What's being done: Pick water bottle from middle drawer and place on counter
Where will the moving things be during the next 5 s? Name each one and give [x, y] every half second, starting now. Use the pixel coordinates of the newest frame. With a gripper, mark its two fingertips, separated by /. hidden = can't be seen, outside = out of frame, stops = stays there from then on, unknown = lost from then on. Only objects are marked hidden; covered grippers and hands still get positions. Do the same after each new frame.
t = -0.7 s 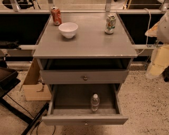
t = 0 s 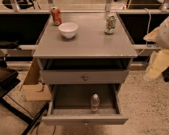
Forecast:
white gripper with yellow fingers: [144, 39]/[144, 79] [136, 56]/[135, 92] [128, 74]/[125, 105] [121, 80]/[116, 109] [119, 82]/[113, 110] [111, 82]/[107, 108] [106, 83]/[102, 108] [102, 85]/[99, 108] [98, 86]/[95, 110] [94, 90]/[91, 110] [90, 94]/[89, 105]

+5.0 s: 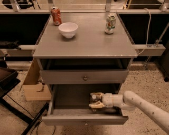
clear plastic water bottle: [94, 103] [95, 102] [96, 98] [98, 84] [98, 54] [102, 33] [107, 24] [111, 29] [113, 31] stops
white gripper with yellow fingers: [90, 94]/[89, 105] [90, 95]/[90, 103] [91, 90]/[91, 98] [91, 75]/[92, 84] [92, 44]/[91, 54] [96, 24]/[94, 30] [102, 15]/[100, 20] [106, 20]/[105, 25] [108, 22]/[106, 27] [108, 23]/[106, 28] [108, 22]/[106, 30]

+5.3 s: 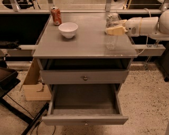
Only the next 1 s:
white gripper with yellow fingers: [108, 22]/[105, 31] [108, 20]/[105, 33] [109, 18]/[106, 34]

